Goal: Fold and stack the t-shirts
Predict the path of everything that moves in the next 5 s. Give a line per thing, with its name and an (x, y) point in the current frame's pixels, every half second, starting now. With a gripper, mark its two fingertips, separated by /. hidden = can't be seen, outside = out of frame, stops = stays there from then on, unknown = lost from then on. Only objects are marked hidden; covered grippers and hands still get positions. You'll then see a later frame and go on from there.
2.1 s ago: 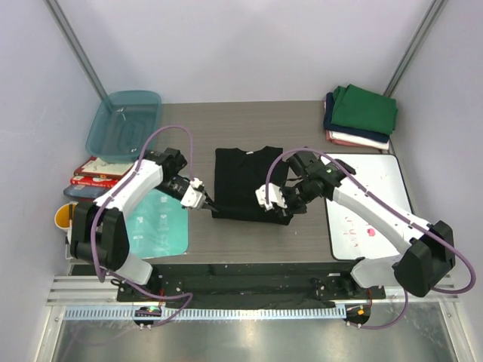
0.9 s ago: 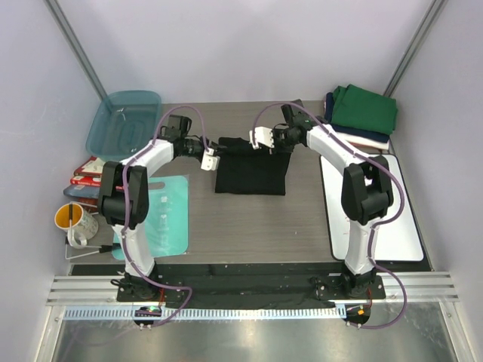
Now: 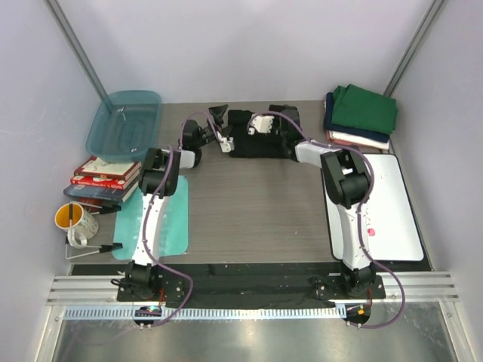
black t-shirt: (261, 134) (261, 134) (261, 134) (261, 134) (261, 134) (261, 134) (261, 135) (275, 129) (310, 112) (327, 102) (350, 99)
robot's left gripper: (228, 106)/(233, 124) (220, 99)/(229, 115) (219, 101)/(224, 126) (234, 122)/(233, 146) (239, 105)/(239, 127) (240, 113)/(238, 134) (238, 116)/(237, 136) (234, 127)/(232, 148) (222, 128)/(222, 149) stops
robot's right gripper: (279, 126)/(285, 106) (287, 127)/(298, 108) (293, 125)/(310, 115) (285, 135)/(297, 137) (282, 133)/(293, 138) (280, 133)/(289, 139) (271, 138)/(272, 138) (285, 122)/(286, 123) (318, 99)/(319, 99) (334, 89)/(335, 88) (372, 81)/(374, 80)

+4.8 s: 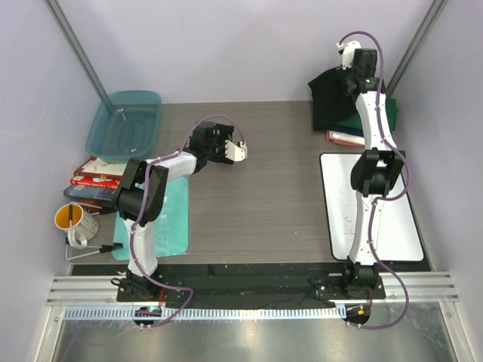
black t-shirt: (342, 97) (358, 101) (371, 104) (373, 106) (374, 106) (374, 106) (372, 107) stops
robot's right gripper: (351, 84)/(352, 84) (386, 81)/(387, 81) (379, 111)/(404, 103) (399, 90)/(425, 83) (351, 98)/(371, 90) (341, 103)/(359, 100) (348, 105)/(348, 105) (339, 107)/(339, 107) (323, 109)/(342, 103) (358, 84)/(375, 71) (393, 92)/(407, 78)

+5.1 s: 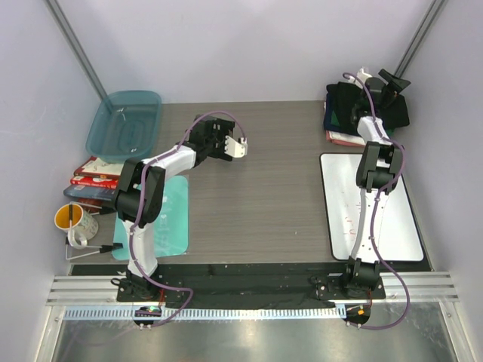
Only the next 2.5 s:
robot's left gripper: (222, 121)/(221, 144) (221, 121)/(221, 144) (207, 110)/(219, 131) (180, 96)/(204, 109) (176, 119)/(200, 127) (171, 132)/(196, 137)
robot's right gripper: (394, 94)/(407, 80) (390, 102)/(405, 88) (378, 92)/(403, 83) (327, 108)/(353, 102) (296, 143)/(319, 134) (292, 148)/(316, 143)

